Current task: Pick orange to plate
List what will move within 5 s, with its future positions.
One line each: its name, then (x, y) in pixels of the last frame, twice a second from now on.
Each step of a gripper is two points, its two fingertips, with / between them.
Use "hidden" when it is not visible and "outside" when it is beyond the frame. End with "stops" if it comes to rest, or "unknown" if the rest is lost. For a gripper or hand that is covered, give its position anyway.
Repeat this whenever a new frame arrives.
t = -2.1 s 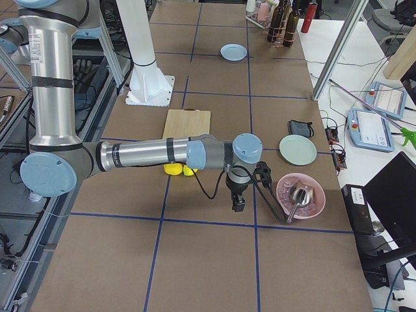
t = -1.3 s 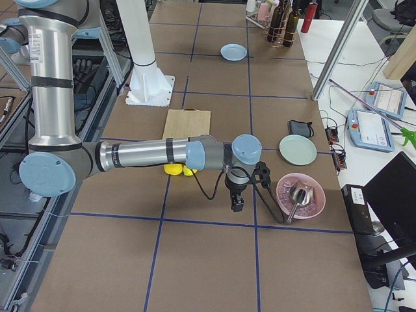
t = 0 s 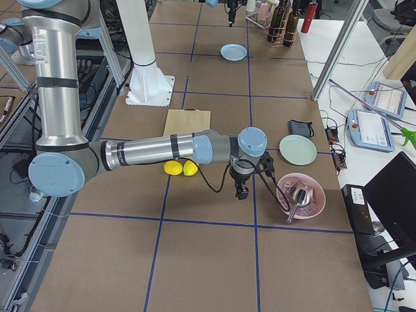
light blue plate: (233, 52) (233, 52) (233, 52) (232, 54) (229, 65) (226, 82) (225, 89) (226, 91) stops
robot's left gripper: (232, 25)/(229, 28) (232, 38)/(231, 42) (231, 44)/(230, 48) (231, 48)/(231, 48) (234, 51)/(234, 51) (226, 74)/(226, 74) (224, 82)/(224, 82) (224, 84)/(224, 85) (226, 80)/(226, 82) (226, 76)/(227, 78) (227, 76)/(227, 78)
robot's right gripper: (232, 174)/(238, 195) (232, 173)/(238, 194) (233, 173)/(239, 193) (234, 172)/(240, 192) (234, 171)/(241, 191) (236, 169)/(242, 189) (236, 168)/(243, 188) (237, 164)/(244, 183) (239, 152)/(246, 170) (242, 141)/(244, 158) (242, 136)/(243, 151)

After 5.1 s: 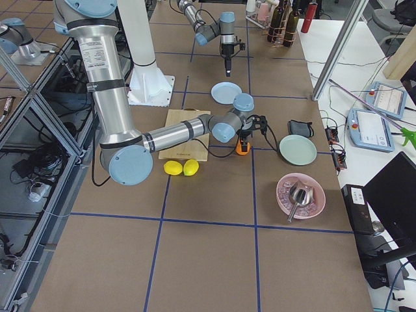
orange fruit: (242, 148) (242, 148) (242, 148) (243, 142) (244, 129) (242, 115) (230, 94) stops
robot's left gripper: (227, 76)/(227, 78) (226, 76)/(227, 78) (226, 75)/(227, 77) (226, 75)/(227, 77) (226, 74)/(227, 76) (228, 65)/(229, 66) (233, 49)/(232, 50) (234, 39)/(233, 40) stops
robot's right gripper: (242, 136)/(243, 151) (244, 138)/(245, 153) (243, 144)/(244, 158) (242, 144)/(243, 158) (240, 141)/(241, 152) (243, 111)/(242, 122) (229, 88)/(227, 99) (225, 88)/(223, 98) (228, 87)/(227, 95) stops

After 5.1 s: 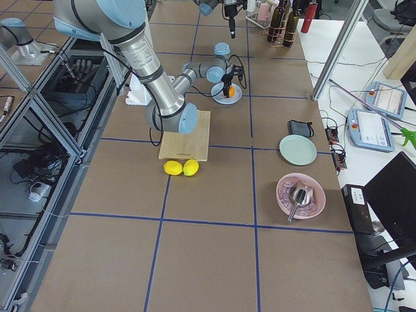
robot's left gripper: (233, 38)/(232, 39) (233, 39)/(232, 40) (232, 37)/(230, 39) (239, 22)/(235, 26) (241, 2)/(236, 6) (235, 2)/(231, 6) outside/(231, 4) outside stops
robot's right gripper: (229, 87)/(227, 97) (231, 83)/(229, 94) (230, 90)/(230, 102) (234, 124)/(238, 138) (234, 159)/(241, 177) (227, 176)/(231, 198) (225, 177)/(229, 199) (225, 179)/(228, 201) stops

